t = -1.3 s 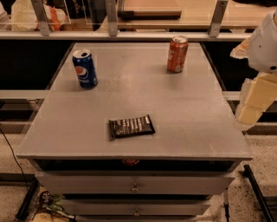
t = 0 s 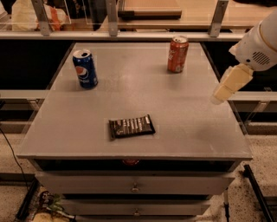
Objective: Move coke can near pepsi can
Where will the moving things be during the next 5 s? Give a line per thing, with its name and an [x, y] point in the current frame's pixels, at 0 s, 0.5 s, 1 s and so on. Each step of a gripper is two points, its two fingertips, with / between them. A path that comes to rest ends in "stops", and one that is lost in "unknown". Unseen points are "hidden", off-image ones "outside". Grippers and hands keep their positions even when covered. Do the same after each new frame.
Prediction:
red coke can: [177, 54] [177, 54] [177, 54] [177, 54] [177, 54] [177, 54] [177, 54] [177, 54] [177, 53] [174, 47] [168, 44]
robot gripper: [214, 101]/[230, 51] [214, 101]/[231, 51] [208, 94]/[227, 47] [190, 79]/[214, 41] [178, 71]/[202, 41] [171, 67]/[190, 43] [167, 63]/[181, 44] [166, 59]/[175, 46] [167, 57]/[174, 47] [164, 52]/[171, 41] [158, 50]/[165, 39]

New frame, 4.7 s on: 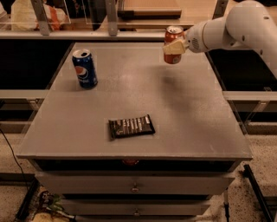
red coke can: [174, 45] [164, 44] [155, 49] [139, 57] [123, 64] [110, 71] [104, 74] [108, 72] [110, 71] stops
robot gripper: [164, 50]/[171, 39] [155, 50]/[162, 38] [146, 55]/[153, 42] [131, 64]/[138, 50] [115, 71]/[123, 55] [103, 79]/[111, 60] [98, 82]/[105, 63] [102, 80]/[109, 61] [104, 79]/[111, 60] [108, 82]/[116, 55] [112, 85]/[120, 51]

